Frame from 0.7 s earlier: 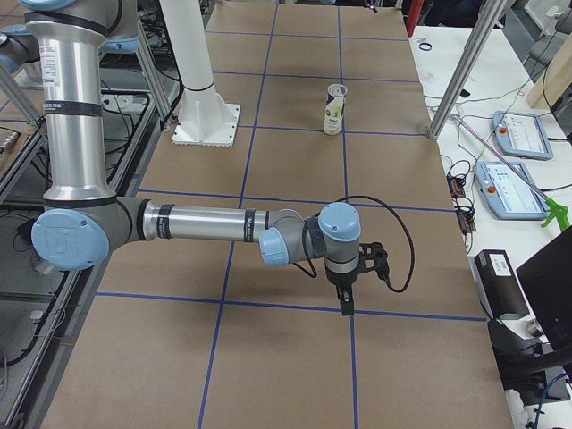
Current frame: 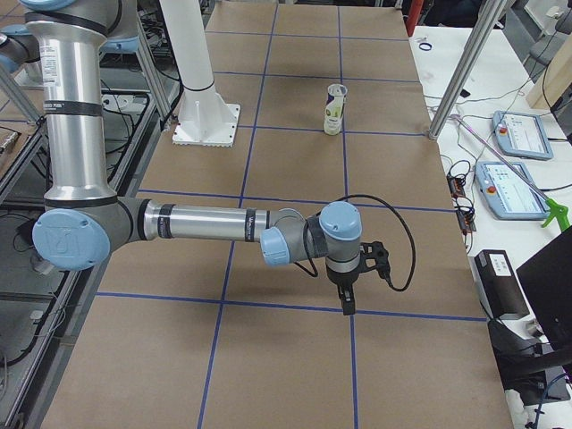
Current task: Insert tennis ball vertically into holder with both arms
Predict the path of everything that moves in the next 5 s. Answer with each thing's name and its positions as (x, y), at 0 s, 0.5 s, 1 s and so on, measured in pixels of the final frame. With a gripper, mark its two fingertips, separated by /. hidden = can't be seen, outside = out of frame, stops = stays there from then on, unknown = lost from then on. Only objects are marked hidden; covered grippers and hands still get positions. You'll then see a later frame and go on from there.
robot's left gripper: outside/(364, 5) outside/(356, 1) outside outside outside outside outside outside stops
robot's right gripper: (341, 281)/(347, 311) (341, 282)/(347, 312) (341, 282)/(347, 312) (338, 284)/(344, 314) (336, 287)/(341, 318) (334, 289)/(339, 320) (334, 288)/(339, 318) (334, 277)/(339, 307) (330, 272)/(333, 302) (328, 276)/(330, 306) (325, 282)/(326, 312)

